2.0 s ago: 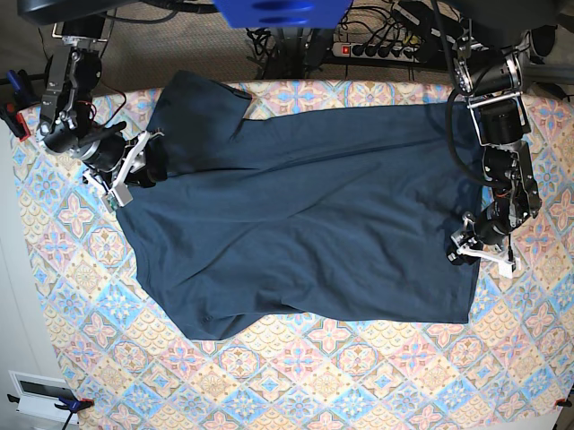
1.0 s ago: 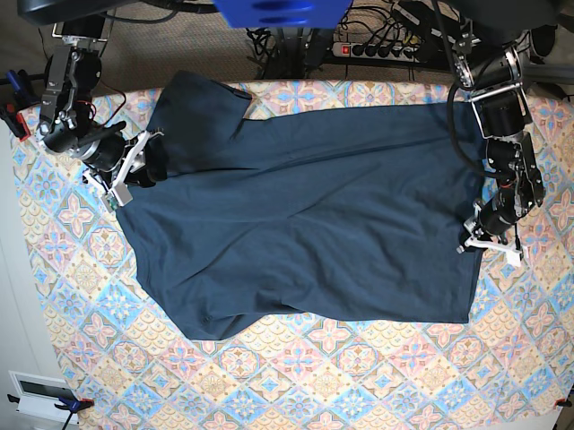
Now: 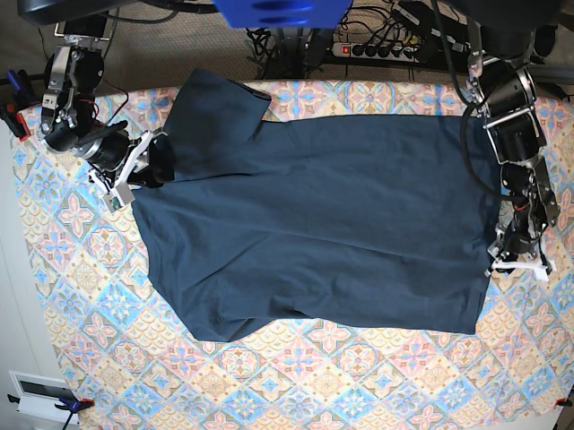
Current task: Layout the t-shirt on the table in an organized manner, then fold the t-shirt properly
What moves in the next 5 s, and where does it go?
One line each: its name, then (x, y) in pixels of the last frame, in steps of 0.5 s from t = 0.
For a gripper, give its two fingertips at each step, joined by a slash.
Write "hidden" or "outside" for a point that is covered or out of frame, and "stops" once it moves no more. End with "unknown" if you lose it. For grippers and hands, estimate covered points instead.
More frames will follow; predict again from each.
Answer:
robot's left gripper: (506, 264)/(497, 273) (515, 196)/(506, 205) (507, 128)/(502, 138) (496, 124)/(490, 134) (495, 130)/(491, 140) (504, 113)/(501, 122) (502, 131)/(498, 142) (501, 137)/(501, 137) (508, 154)/(508, 154) stops
robot's right gripper: (170, 173)/(162, 178) (172, 175)/(163, 180) (172, 175)/(163, 180) (172, 176)/(163, 181) (177, 170)/(168, 175) (178, 161)/(169, 166) (182, 161)/(173, 166) (178, 128)/(170, 133) (179, 110)/(165, 114) stops

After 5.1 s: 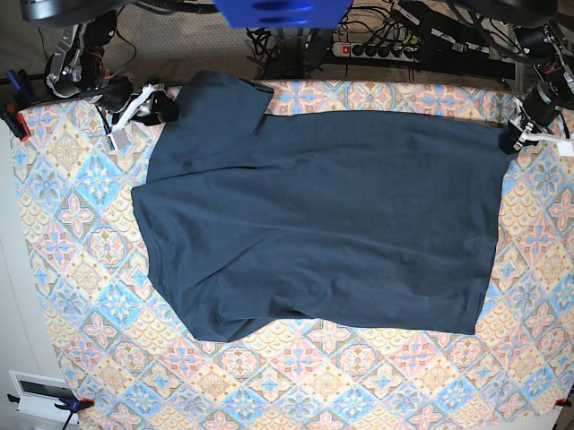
dark blue t-shirt: (317, 214) (317, 214) (315, 212) (316, 205) (316, 202) (315, 213) (315, 231) stops
robot's left gripper: (508, 154)/(507, 155) (508, 154)/(507, 155) (507, 152)/(506, 153) (508, 129)/(507, 130) (526, 133)/(526, 133) (529, 169)/(529, 169) (524, 203)/(524, 203) (512, 215)/(512, 215) (501, 209)/(493, 219) (516, 171)/(511, 182) (475, 181)/(469, 192)
robot's right gripper: (175, 110)/(161, 113) (203, 108)/(189, 112) (176, 108)/(175, 108) (185, 87)/(184, 87) (174, 83)/(173, 83) (159, 140)/(158, 141) (162, 191)/(162, 191) (171, 195)/(170, 195) (172, 209)/(163, 211) (167, 163)/(158, 165) (167, 167)/(158, 169)

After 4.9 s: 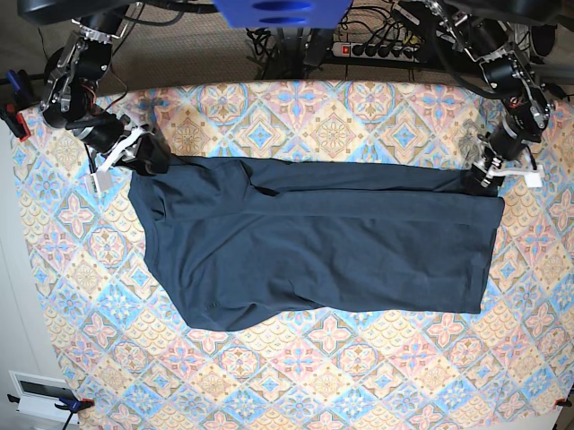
robot's left gripper: (479, 185)/(473, 196) (479, 158)/(475, 169) (480, 179)/(476, 191) (503, 175)/(499, 188) (494, 167)/(491, 178) (484, 180)/(482, 192) (488, 185)/(488, 186) (490, 180)/(489, 181) stops
robot's right gripper: (167, 165)/(158, 167) (167, 167)/(158, 169) (167, 167)/(159, 169) (170, 152)/(162, 154) (171, 145)/(163, 147) (172, 134)/(164, 135) (172, 140)/(163, 142) (160, 144)/(147, 145) (154, 137)/(142, 136) (153, 166)/(140, 164) (163, 169)/(161, 169)

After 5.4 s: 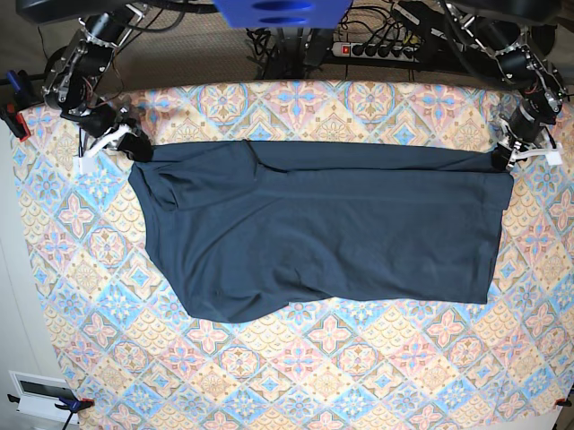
dark blue t-shirt: (318, 224) (318, 193) (318, 177) (318, 173) stops
robot's left gripper: (501, 168)/(501, 169) (506, 138)/(505, 139) (503, 120)/(502, 120) (504, 107)/(501, 112) (537, 107)/(534, 115) (546, 192)/(541, 200) (530, 227)/(518, 242) (504, 235)/(492, 250) (473, 242)/(470, 244) (488, 229)/(486, 230) (484, 223)/(483, 224)
robot's right gripper: (148, 154)/(147, 154) (143, 115)/(142, 115) (137, 110)/(136, 110) (138, 109)/(133, 108) (104, 106)/(98, 104) (93, 124)/(85, 124) (148, 187)/(138, 191) (153, 202)/(144, 206) (153, 200)/(144, 205) (148, 232)/(139, 236) (171, 259)/(154, 266)

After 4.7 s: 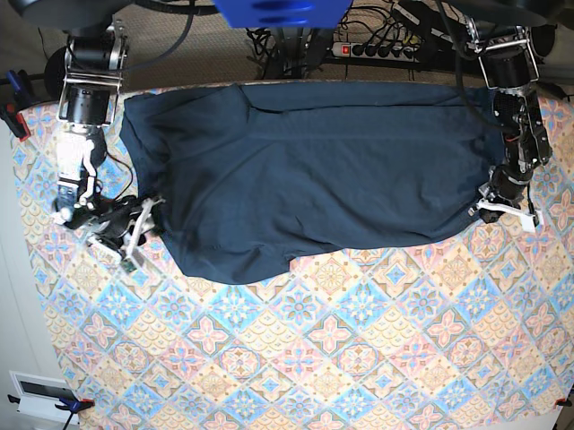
dark blue t-shirt: (315, 172) (314, 172) (314, 169) (313, 163) (313, 156) (312, 150) (310, 146) (308, 141) stops
robot's left gripper: (486, 225)/(485, 225) (483, 221)/(482, 221) (483, 221)/(482, 221) (485, 224)/(484, 225) (500, 227)/(499, 228) (531, 198)/(530, 199) (525, 168)/(525, 169) (497, 152)/(495, 154) (523, 159)/(518, 166) stops
robot's right gripper: (158, 229)/(143, 237) (174, 237)/(158, 243) (188, 235)/(172, 242) (190, 245)/(189, 246) (168, 226)/(167, 227) (153, 202)/(152, 203) (147, 174)/(146, 175) (143, 164)/(138, 167) (145, 207)/(134, 214) (198, 207)/(185, 217) (206, 212)/(194, 221)

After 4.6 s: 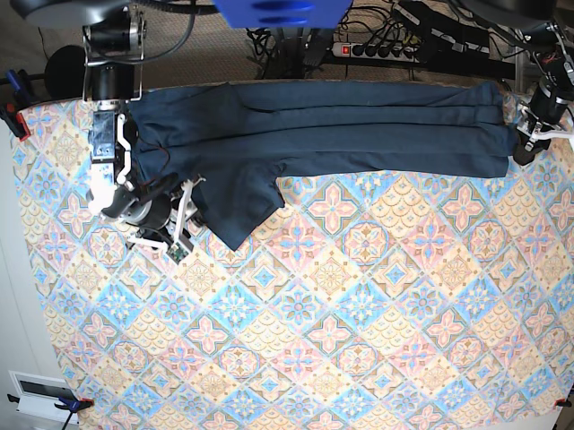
robot's right gripper: (199, 215)/(186, 225) (206, 213)/(193, 222) (225, 209)/(216, 217) (221, 214)/(221, 214) (203, 161)/(202, 162) (196, 136)/(196, 137) (157, 148)/(148, 154) (171, 154)/(164, 159) (201, 187)/(199, 189) (200, 135)/(199, 136) (198, 122)/(197, 123)

